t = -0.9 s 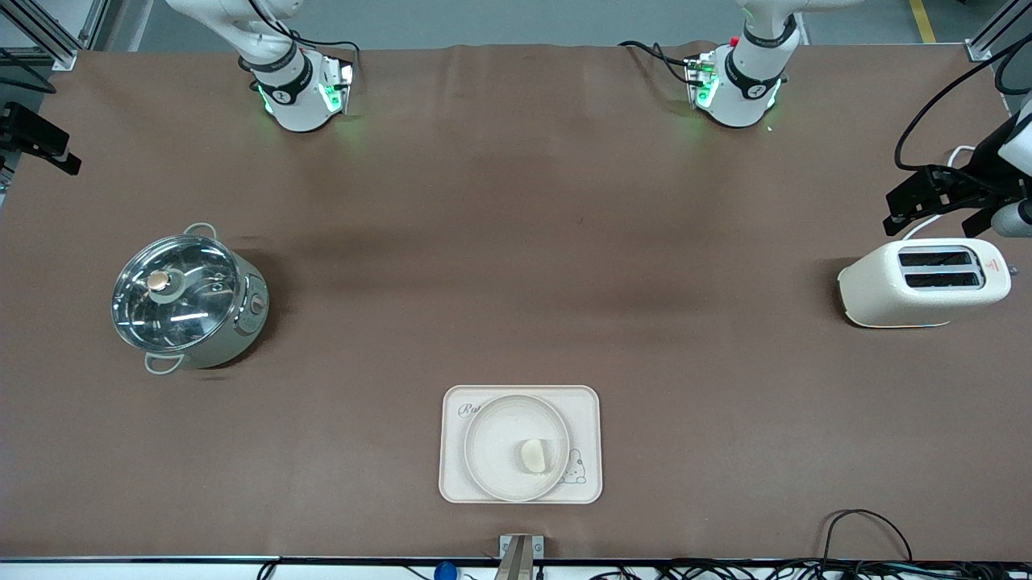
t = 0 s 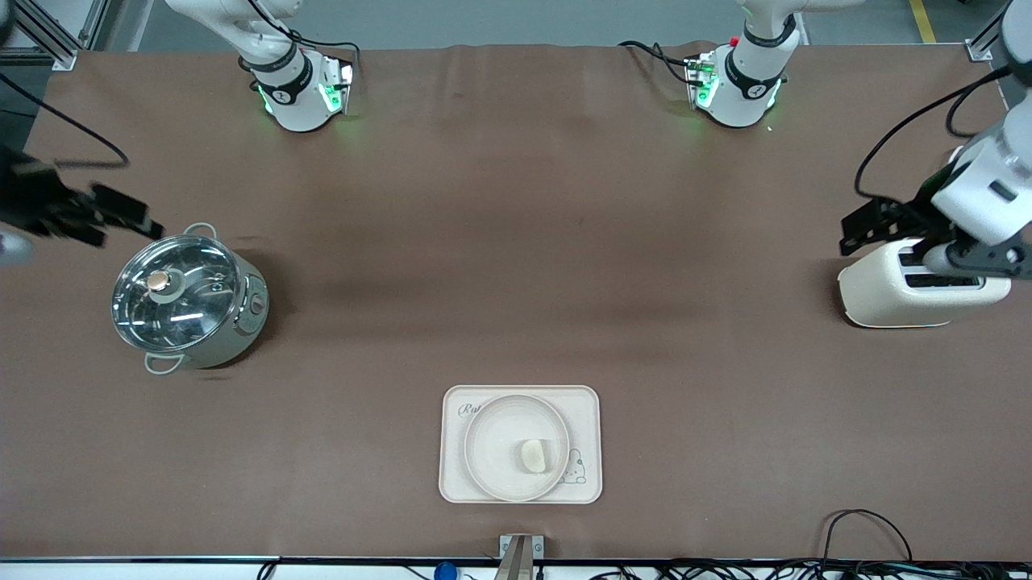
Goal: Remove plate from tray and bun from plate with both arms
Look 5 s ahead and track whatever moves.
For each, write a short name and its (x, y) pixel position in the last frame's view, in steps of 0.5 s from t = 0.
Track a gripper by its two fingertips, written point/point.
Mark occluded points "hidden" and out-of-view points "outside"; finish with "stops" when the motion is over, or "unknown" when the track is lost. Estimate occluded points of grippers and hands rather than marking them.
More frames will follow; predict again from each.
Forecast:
round cream plate: (518, 446) (518, 446) (518, 446) (518, 446) (518, 446) (518, 446) (536, 446) (551, 417) (538, 370) (530, 349) (526, 344)
small pale bun: (534, 456) (534, 456) (534, 456) (534, 456) (534, 456) (534, 456) (558, 447) (571, 414) (558, 366) hidden hidden
robot's left gripper: (842, 252)/(908, 256) (732, 322)/(785, 329) (695, 361)/(744, 364) (692, 366)/(740, 367) (691, 366)/(738, 367) (691, 366)/(738, 367) (692, 366)/(739, 367) (691, 365)/(738, 367) (690, 365)/(737, 366) (682, 362)/(729, 362) (595, 339)/(641, 331)
robot's right gripper: (104, 238)/(158, 232) (279, 346)/(326, 350) (413, 395)/(455, 404) (440, 418)/(478, 425) (448, 433)/(474, 438) (460, 435)/(474, 437) (481, 442)/(483, 442) (500, 418)/(501, 418) (490, 364)/(492, 364) (474, 341)/(478, 341) (456, 336)/(489, 335)

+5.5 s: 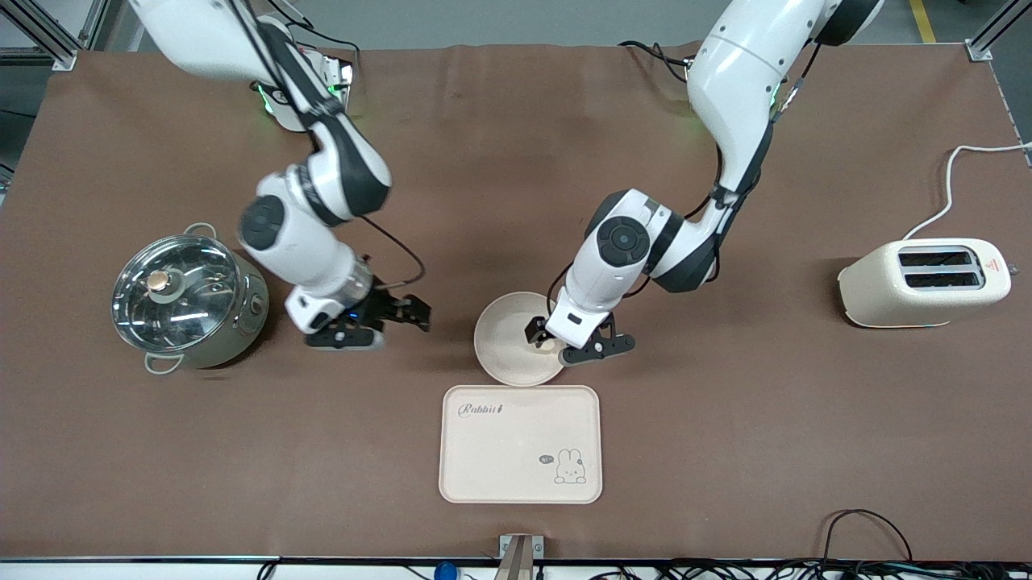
small pale bun: hidden hidden hidden hidden hidden hidden (692, 329) (695, 336) (699, 355) (695, 409) (695, 409)
robot's left gripper: (537, 344)/(579, 335) (521, 340)/(562, 332) (521, 342)/(558, 335) (534, 346)/(544, 344) (634, 348)/(639, 348) (721, 343)/(725, 343) (687, 329)/(700, 329) (700, 344)/(746, 344) (720, 321)/(770, 323) (730, 317)/(781, 319) (835, 254)/(901, 256)
robot's right gripper: (379, 328)/(422, 326) (269, 290)/(321, 284) (173, 228)/(230, 226) (120, 184)/(182, 184) (73, 160)/(144, 165) (48, 163)/(120, 168) (26, 165)/(101, 168) (8, 170)/(85, 168) stops

